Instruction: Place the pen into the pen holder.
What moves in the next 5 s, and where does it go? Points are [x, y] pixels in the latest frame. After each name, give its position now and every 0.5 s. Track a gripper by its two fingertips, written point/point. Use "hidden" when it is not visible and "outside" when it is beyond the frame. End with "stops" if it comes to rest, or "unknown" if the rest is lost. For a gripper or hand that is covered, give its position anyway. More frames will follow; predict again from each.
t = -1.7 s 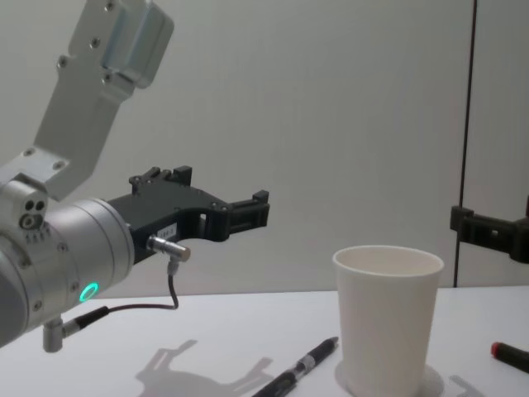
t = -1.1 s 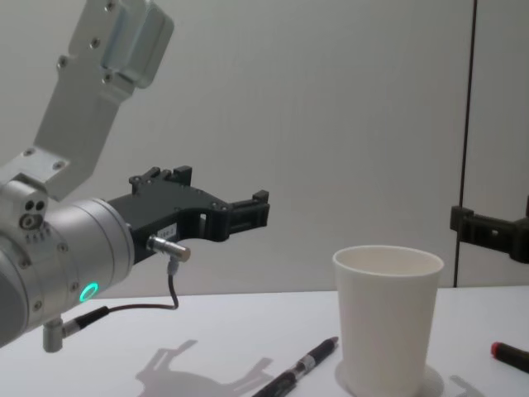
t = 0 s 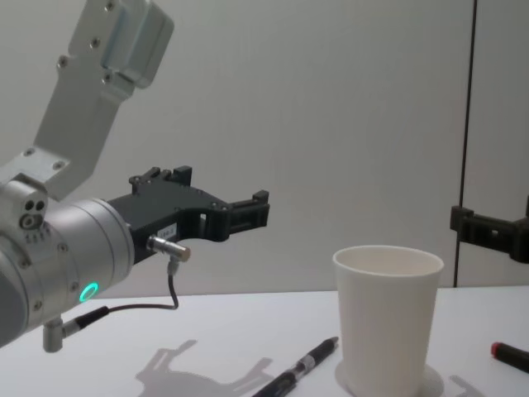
right gripper: [457, 218]/[527, 204] [457, 218]/[527, 204] [455, 217]/[527, 202] [449, 217]/[522, 198] [445, 226]/[507, 187] outside outside outside outside outside outside

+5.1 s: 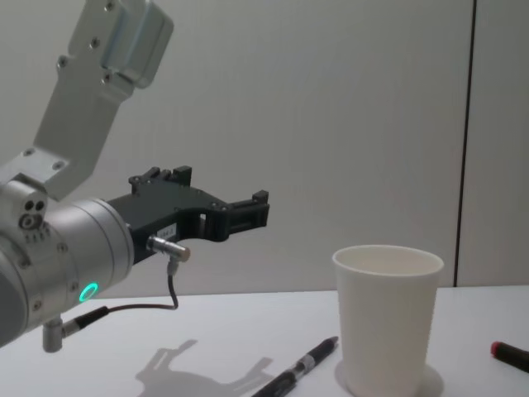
black marker with red ends: [512, 357] [512, 358] [512, 361] [511, 366] [509, 372] [508, 376] [509, 376] [511, 373] [512, 345] [512, 265] [512, 162]
black ballpoint pen: [295, 371] [295, 371] [294, 375] [293, 379] [293, 382] [295, 382] [298, 381] [299, 378] [297, 371] stops
right gripper: outside outside [517, 383]/[527, 354] [515, 387]/[527, 363] [515, 391]/[527, 373] [518, 394]/[527, 381] [522, 395]/[527, 382] [525, 391]/[527, 377] [520, 357]/[527, 343] [510, 270]/[524, 258] [503, 166]/[519, 152]

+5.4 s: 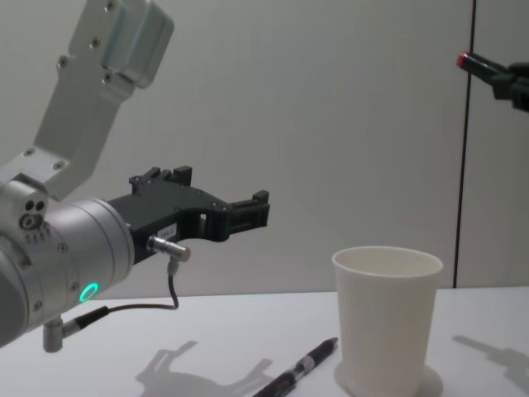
black marker with red ends: [512, 84] [449, 129] [396, 164] [372, 178] [369, 216] [375, 275] [401, 294] [388, 291] stops
right gripper: [499, 87]/[517, 72] [418, 119]/[435, 105] [354, 146]/[371, 133] [332, 159]/[349, 146] [327, 164]/[349, 148] [319, 168]/[356, 143] [312, 169]/[367, 131] [405, 52]/[462, 22] outside outside outside

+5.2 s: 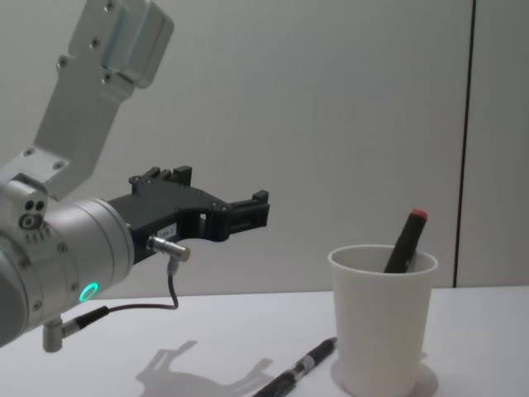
left gripper: [184, 172]/[262, 197] [188, 194]/[266, 219] [191, 216]/[270, 242] [193, 235]/[274, 262] [193, 247]/[275, 271] [193, 258]/[276, 280] [189, 283]/[273, 304] [200, 289]/[283, 313] [214, 309]/[298, 332] [228, 328]/[312, 350] [241, 347]/[326, 368]

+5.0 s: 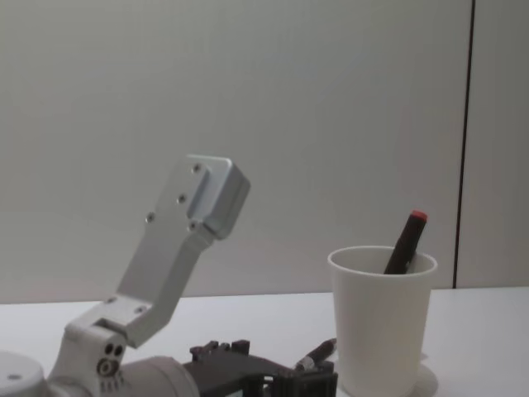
black ballpoint pen: [295, 371] [295, 371] [295, 371] [297, 373] [306, 376] [312, 376] [310, 373] [274, 299] [229, 206] [183, 114] [168, 67]
left gripper: [241, 347]/[326, 368] [247, 357]/[330, 380] [252, 367]/[335, 392] [264, 374]/[328, 395] [278, 380]/[312, 390] [281, 380]/[305, 385] [279, 377]/[303, 381] [244, 306]/[267, 309] [201, 219]/[224, 219] [158, 132]/[180, 130] [142, 88]/[165, 83]

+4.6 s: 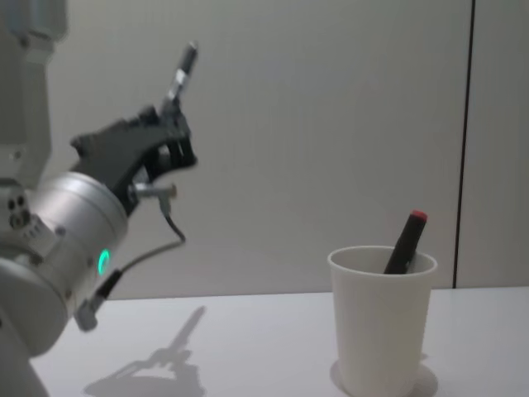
black ballpoint pen: [174, 96] [166, 59] [216, 70] [283, 107] [292, 107] [239, 62] [207, 56] [185, 74] [161, 89] [149, 96] [155, 103]
left gripper: [150, 114]/[171, 112] [141, 81]/[164, 76] [186, 94]/[210, 91] [245, 128]/[269, 130] [251, 126]/[275, 129] [203, 84]/[226, 86] [171, 80]/[196, 83] [148, 98]/[174, 100] [123, 113]/[148, 115] [109, 119]/[134, 122] [113, 127]/[138, 130]
right gripper: outside outside outside outside outside outside [512, 62]/[527, 121] [411, 38]/[445, 98] [314, 48]/[358, 105] [241, 73]/[295, 127] [193, 67]/[253, 125]

